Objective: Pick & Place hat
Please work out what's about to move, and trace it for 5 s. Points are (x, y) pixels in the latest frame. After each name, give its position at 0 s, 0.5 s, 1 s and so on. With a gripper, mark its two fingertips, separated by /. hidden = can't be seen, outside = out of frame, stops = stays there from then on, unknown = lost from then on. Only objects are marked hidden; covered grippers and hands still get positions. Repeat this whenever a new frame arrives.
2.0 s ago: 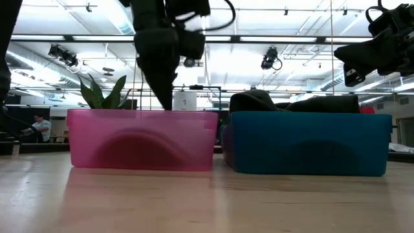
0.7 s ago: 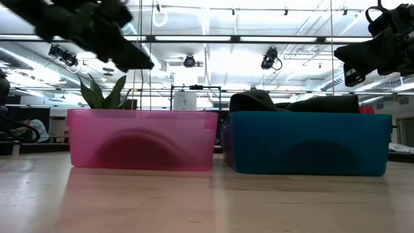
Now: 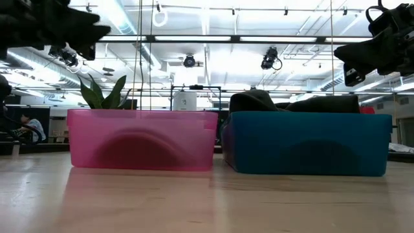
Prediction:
robot's left gripper: (109, 28)/(100, 20) (102, 20)/(91, 11) (102, 19)/(91, 11) (108, 44)/(98, 38) (110, 59)/(102, 55) stops

